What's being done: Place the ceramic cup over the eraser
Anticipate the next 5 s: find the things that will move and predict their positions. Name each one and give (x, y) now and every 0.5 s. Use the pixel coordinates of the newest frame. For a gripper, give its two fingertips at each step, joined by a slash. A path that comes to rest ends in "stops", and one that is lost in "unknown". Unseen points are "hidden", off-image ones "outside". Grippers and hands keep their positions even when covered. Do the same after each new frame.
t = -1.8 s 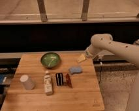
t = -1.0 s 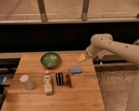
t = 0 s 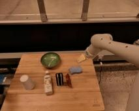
robot's right gripper: (77, 63)/(89, 58) (77, 62)/(89, 58) (71, 61)/(82, 55) (55, 60)/(65, 52) (50, 61)/(60, 52) (50, 61)/(60, 52) (42, 65)/(51, 54) (30, 71)/(39, 58) (21, 77)/(28, 63) (21, 79)/(27, 65) (22, 81)/(27, 68)

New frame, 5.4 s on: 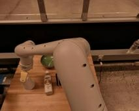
white ceramic cup: (27, 82) (27, 82) (27, 82) (27, 82) (27, 83) (27, 84) (27, 84) (28, 82) (31, 79) (36, 70) (45, 65)
robot's right gripper: (23, 83)/(29, 70) (22, 86)/(28, 73) (21, 88)/(28, 75) (20, 89)/(26, 77) (20, 88)/(24, 80) (22, 85)/(22, 83) (21, 84)/(22, 83) (21, 82)/(22, 81) (24, 77)/(25, 76) (29, 68)/(29, 67) (38, 62)/(39, 62)

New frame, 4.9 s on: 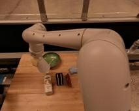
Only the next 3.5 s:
white ceramic cup: (43, 65) (53, 65) (55, 68) (58, 71) (60, 73) stops
robot's right gripper: (36, 63)/(36, 62) (47, 62)/(48, 61) (51, 60)/(51, 59) (54, 65)/(54, 64) (54, 67)/(55, 66) (53, 67)/(53, 66) (52, 67)/(52, 66) (50, 70)/(54, 64)

